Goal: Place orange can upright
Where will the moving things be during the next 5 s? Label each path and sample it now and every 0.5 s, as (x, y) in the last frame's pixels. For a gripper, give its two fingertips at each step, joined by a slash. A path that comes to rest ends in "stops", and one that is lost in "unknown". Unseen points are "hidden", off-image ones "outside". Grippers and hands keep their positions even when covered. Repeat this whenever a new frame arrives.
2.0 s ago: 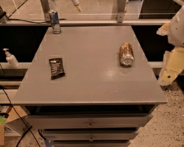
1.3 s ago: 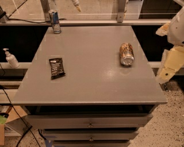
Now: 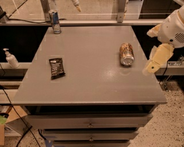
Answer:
orange can: (127, 54) (127, 54) (127, 54) (127, 54) (127, 54) (127, 54) (127, 54) (125, 53) (126, 52) (128, 49) (129, 43)
robot gripper: (144, 72)/(147, 34) (132, 67)/(138, 34) (122, 62)/(131, 35) (120, 63)/(130, 37) (119, 62)/(129, 38) (118, 59)/(129, 40) (118, 56)/(128, 41) (115, 56)/(126, 43) (115, 55)/(125, 43) (117, 51)/(126, 42) (119, 46)/(127, 35)

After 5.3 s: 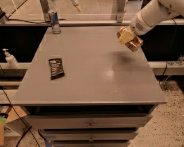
orange can: (130, 39) (133, 38) (131, 35) (130, 37) (132, 38) (134, 39) (136, 41) (136, 42) (135, 45) (134, 47) (135, 48)
robot gripper: (120, 42)/(128, 31) (122, 41)/(130, 28) (121, 40)/(128, 24) (121, 43)/(126, 24) (123, 45)/(128, 25) (126, 45)/(131, 26) (127, 45)/(133, 27) (128, 46)/(135, 29) (127, 47)/(135, 32) (127, 49)/(135, 34) (129, 50)/(137, 36)

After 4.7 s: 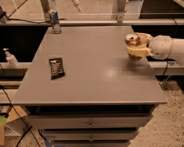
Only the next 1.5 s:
orange can: (134, 47) (135, 48) (137, 49) (137, 50)
robot gripper: (127, 50)/(135, 35) (130, 50)/(138, 36) (130, 50)/(139, 37) (131, 50)/(141, 38)

